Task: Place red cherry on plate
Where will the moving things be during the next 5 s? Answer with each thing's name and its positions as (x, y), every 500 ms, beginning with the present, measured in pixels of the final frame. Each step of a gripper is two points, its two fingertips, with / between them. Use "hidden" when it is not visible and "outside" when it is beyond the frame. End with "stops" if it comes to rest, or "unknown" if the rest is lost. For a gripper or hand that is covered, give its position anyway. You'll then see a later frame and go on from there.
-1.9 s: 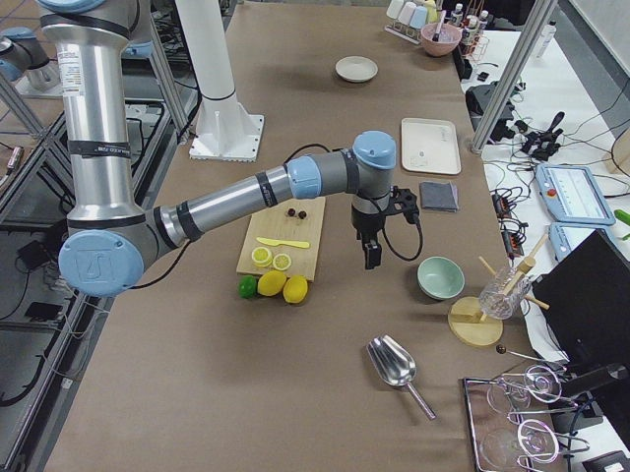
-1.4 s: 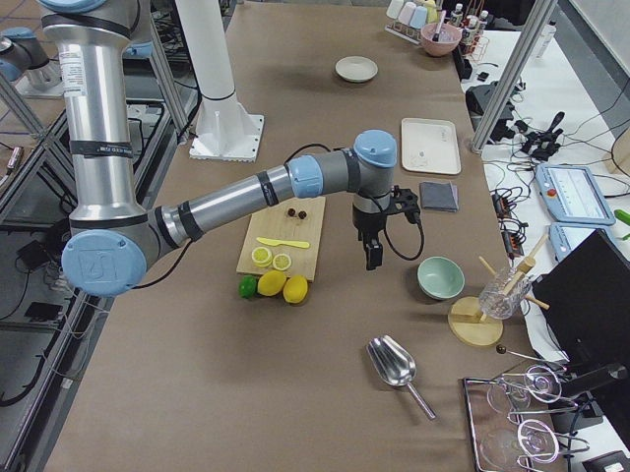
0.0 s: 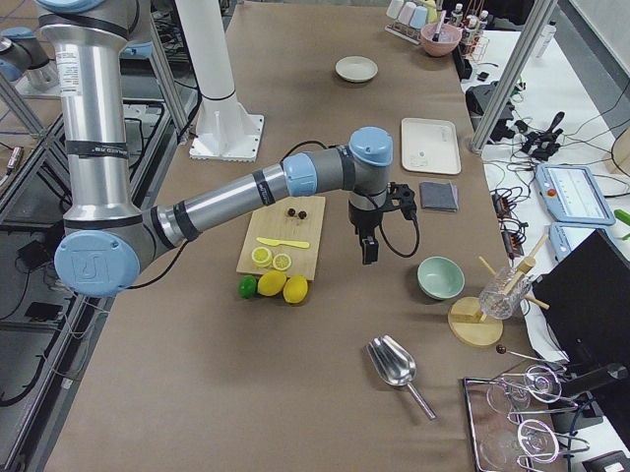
round cream plate: (356, 69) (356, 69) (356, 69) (356, 69) (357, 69) (357, 69) (365, 57) (376, 44) (369, 78) (356, 110) (339, 133)
robot's left gripper: outside (369, 25)/(367, 31) (364, 50)/(361, 56) (360, 60)/(358, 66) (359, 65)/(358, 67) (359, 62)/(359, 62) (366, 48)/(366, 48) (375, 36)/(375, 36) (369, 70)/(369, 70) (348, 105)/(348, 105) (334, 120)/(334, 120)

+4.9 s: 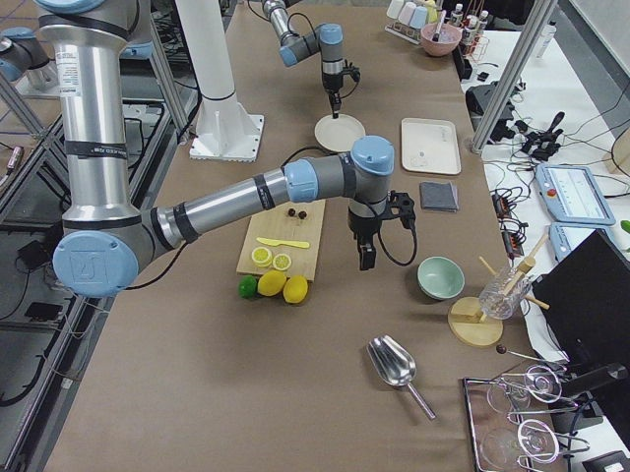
robot's left gripper: (336, 117)/(337, 118) (331, 123)/(331, 124) (331, 122)/(332, 125) (340, 100)/(344, 108) (362, 57)/(363, 64) (370, 13)/(367, 22) outside outside stops
robot's right gripper: (358, 240)/(364, 269) (358, 241)/(364, 270) (358, 241)/(365, 270) (359, 242)/(365, 271) (359, 242)/(365, 271) (359, 242)/(365, 271) (358, 246)/(364, 274) (360, 245)/(365, 273) (364, 201)/(368, 226) (331, 177)/(334, 199) (311, 182)/(315, 202)

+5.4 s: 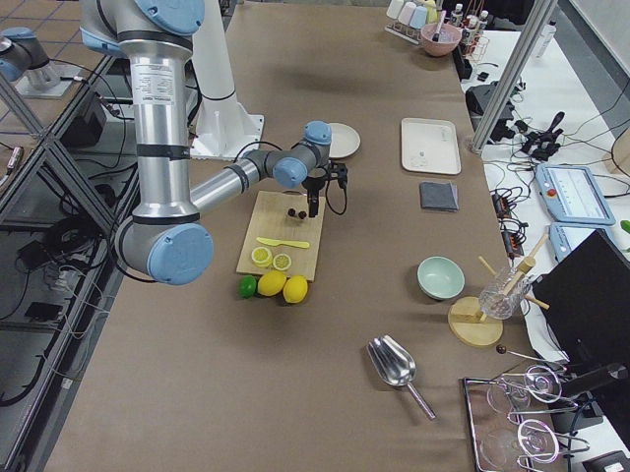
pair of dark red cherries: (297, 213) (297, 213) (298, 211) (299, 208) (307, 187) (319, 158) (330, 129) (328, 126) (323, 138) (325, 144) (325, 144)
robot's right gripper: (310, 197)/(312, 217) (307, 203)/(308, 223) (305, 208)/(305, 221) (307, 209)/(307, 213) (329, 187)/(329, 191) (352, 135)/(352, 138) (352, 115)/(351, 117) (335, 127)/(335, 129) (333, 136)/(332, 139) (336, 130)/(333, 142) (351, 147)/(350, 162)

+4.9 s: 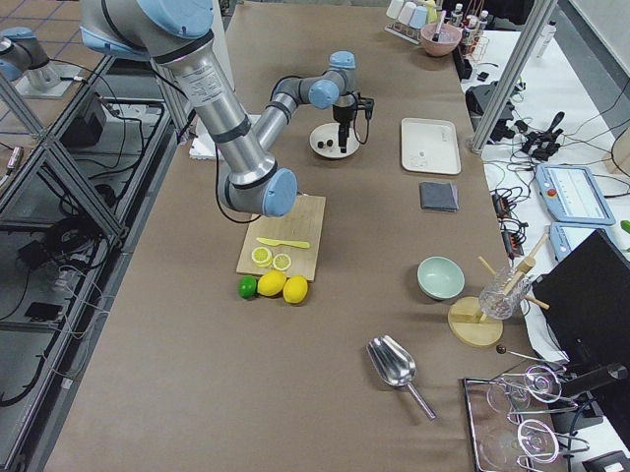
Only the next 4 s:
robot's right gripper: (346, 138)/(343, 153) (366, 177)/(367, 195) (383, 228)/(388, 252) (375, 277)/(381, 308) (364, 300)/(368, 334) (354, 314)/(357, 350) (348, 326)/(352, 364) (351, 329)/(356, 366) (351, 330)/(356, 367)

